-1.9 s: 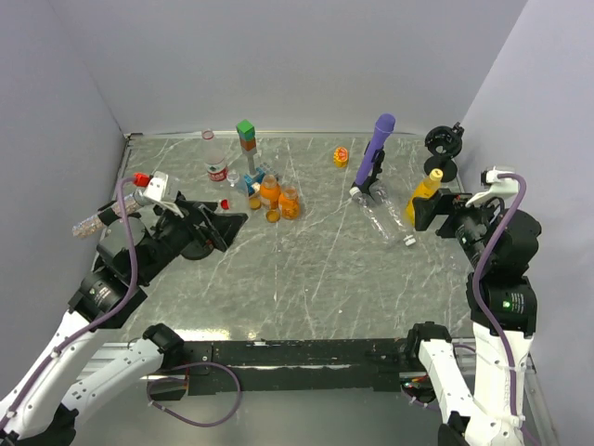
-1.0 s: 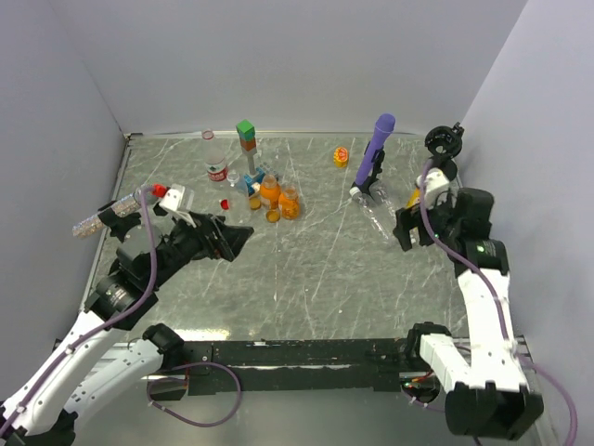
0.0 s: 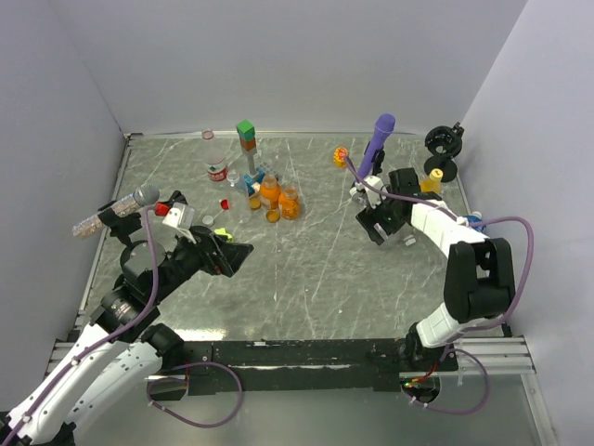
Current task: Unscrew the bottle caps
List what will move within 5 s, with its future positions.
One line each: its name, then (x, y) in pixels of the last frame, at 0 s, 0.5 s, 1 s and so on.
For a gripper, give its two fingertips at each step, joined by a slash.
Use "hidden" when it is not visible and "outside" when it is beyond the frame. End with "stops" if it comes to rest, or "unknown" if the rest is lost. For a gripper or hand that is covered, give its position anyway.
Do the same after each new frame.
clear plastic bottle with white and blue cap: (373, 217) (371, 219) (366, 224) (354, 248) (343, 271) (338, 281) (338, 280) (338, 279) (338, 275) (338, 272) (338, 282)
robot's left gripper: (227, 237)/(252, 245) (229, 239)/(253, 246) (237, 244)/(259, 253) (264, 258)/(275, 283) (289, 269)/(290, 304) (294, 267)/(298, 291) (294, 273)/(297, 289) (294, 274)/(297, 283) (291, 271)/(294, 271) (280, 280)/(296, 295) (289, 275)/(297, 307)
robot's right gripper: (372, 239)/(391, 220) (368, 241)/(384, 224) (370, 245)/(381, 233) (358, 274)/(360, 254) (347, 303)/(342, 282) (347, 302)/(343, 281) (347, 302)/(343, 282) (347, 302)/(343, 282) (345, 295)/(344, 274) (346, 295)/(345, 275) (348, 306)/(343, 285)

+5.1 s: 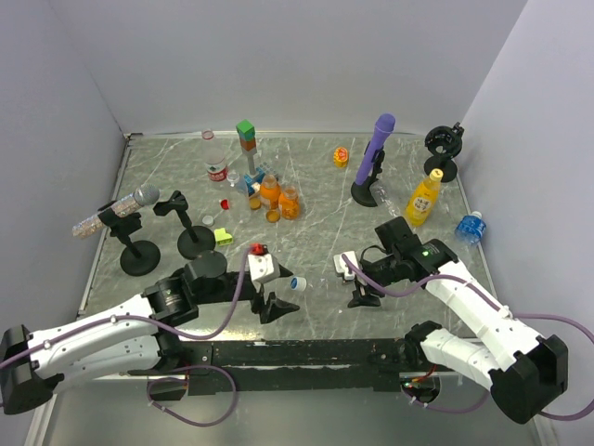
robot's left gripper: (292, 275)/(299, 307) (298, 276)/(302, 296) (300, 285)/(301, 290) (297, 283)/(301, 287) (291, 281)/(307, 281) (263, 270)/(274, 305) (292, 271)/(298, 307) (297, 274)/(301, 300) (298, 287)/(299, 290) (296, 284)/(300, 287) (283, 279)/(303, 286)

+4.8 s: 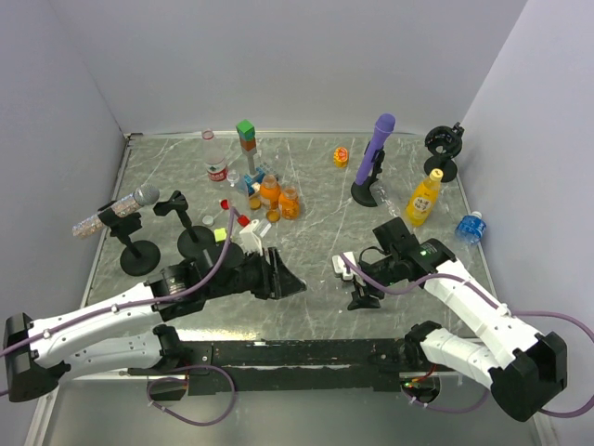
robot's left gripper: (294, 285)/(305, 286) (267, 276)/(278, 308) (293, 272)/(300, 307) (299, 281)/(301, 293) (298, 285)/(301, 289) (289, 281)/(312, 288) (270, 273)/(281, 309) (298, 274)/(303, 308) (304, 283)/(306, 297) (305, 284)/(309, 293) (300, 285)/(307, 286)

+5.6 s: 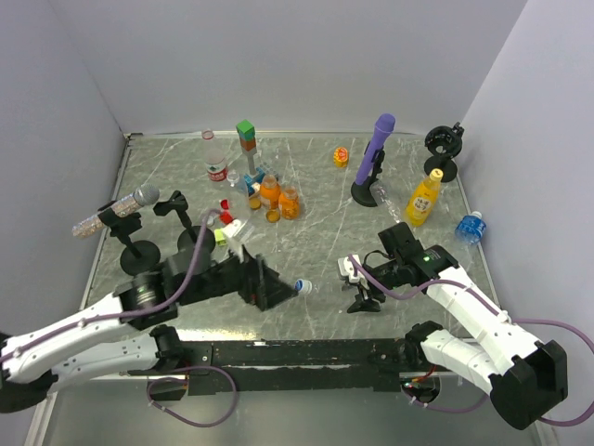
robot's left gripper: (279, 275)/(298, 291) (294, 272)/(300, 311) (303, 272)/(307, 306) (304, 282)/(306, 292) (304, 283)/(307, 290) (300, 284)/(312, 286) (277, 270)/(290, 301) (298, 267)/(301, 298) (304, 273)/(305, 293) (305, 280)/(306, 290) (300, 283)/(305, 285)

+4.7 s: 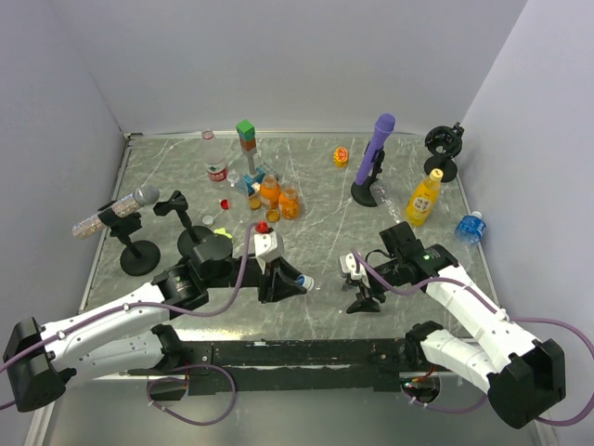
robot's left gripper: (304, 280)/(306, 289) (298, 284)/(304, 284) (289, 281)/(307, 282) (269, 269)/(279, 303) (294, 265)/(297, 301) (302, 272)/(302, 295) (303, 277)/(303, 288) (302, 276)/(305, 283) (299, 279)/(306, 281) (278, 260)/(294, 281) (287, 263)/(295, 299)

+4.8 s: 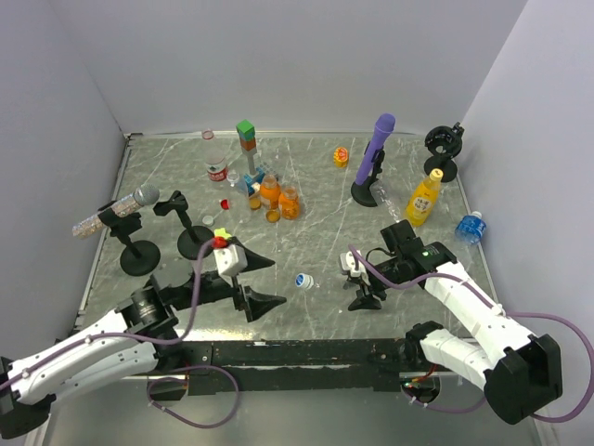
robot's left gripper: (275, 263)/(286, 297) (297, 266)/(302, 299) (306, 274)/(307, 292) (305, 277)/(308, 288) (296, 279)/(303, 281) (293, 278)/(299, 278) (296, 279)/(303, 276) (274, 272)/(293, 274) (285, 268)/(293, 304) (299, 275)/(302, 297) (301, 278)/(302, 288)

